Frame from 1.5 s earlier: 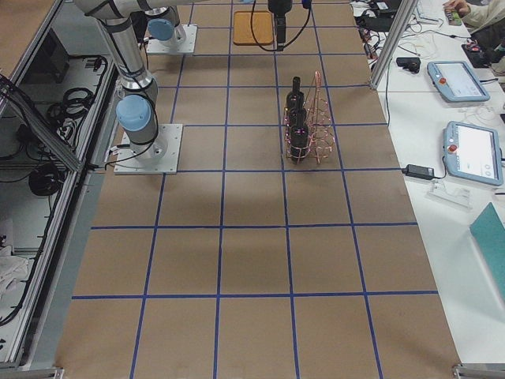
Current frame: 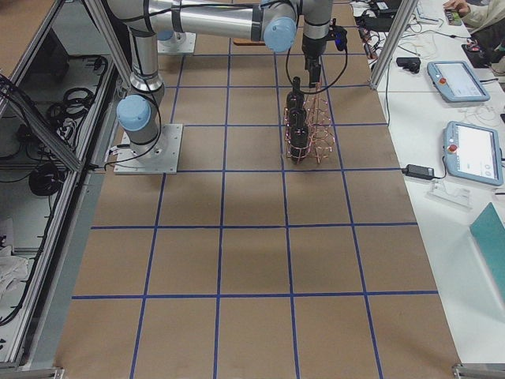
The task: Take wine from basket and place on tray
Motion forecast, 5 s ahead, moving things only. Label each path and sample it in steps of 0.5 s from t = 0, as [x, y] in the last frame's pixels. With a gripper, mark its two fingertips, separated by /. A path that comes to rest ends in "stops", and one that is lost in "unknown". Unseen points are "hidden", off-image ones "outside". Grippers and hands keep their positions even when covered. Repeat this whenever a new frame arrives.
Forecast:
dark wine bottle: [297, 122] [297, 122] [297, 122] [297, 122] [297, 122] [297, 118] [297, 106] [290, 92] [278, 76] [266, 60] [261, 55]
robot's right gripper: [308, 70]/[312, 87] [306, 84]/[311, 101] [300, 88]/[303, 104] [297, 90]/[300, 105] [297, 94]/[300, 105] [299, 97]/[301, 104] [300, 89]/[301, 95] [281, 50]/[282, 56] [262, 23]/[262, 28] [263, 24]/[262, 28] [263, 35]/[262, 39]

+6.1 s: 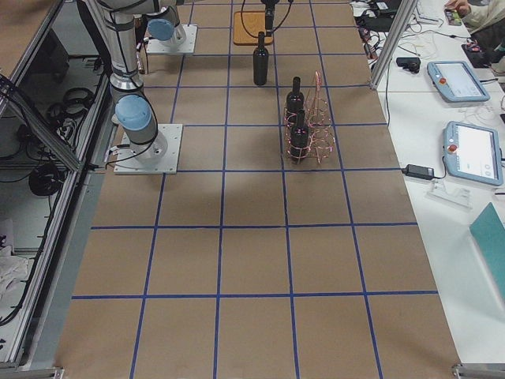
dark wine bottle: [260, 62] [260, 62] [260, 62] [260, 62] [260, 62] [260, 62] [260, 62] [260, 62] [261, 58] [263, 44] [266, 30]
robot's left gripper: outside outside outside outside outside outside [261, 9]/[265, 19] [259, 28]/[261, 39] [258, 37]/[259, 43] [261, 26]/[261, 30] [263, 3]/[263, 7]
robot's right gripper: [271, 26]/[269, 37] [284, 30]/[286, 45] [281, 40]/[283, 55] [278, 43]/[280, 58] stops

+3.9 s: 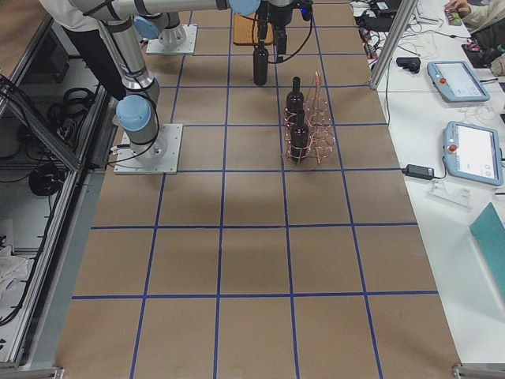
dark wine bottle: [260, 62] [263, 47] [265, 33] [263, 23] [254, 16] [246, 9] stops
robot's left gripper: [258, 36]/[259, 44] [260, 31]/[260, 35] [263, 8]/[263, 12] outside outside outside outside outside outside outside outside

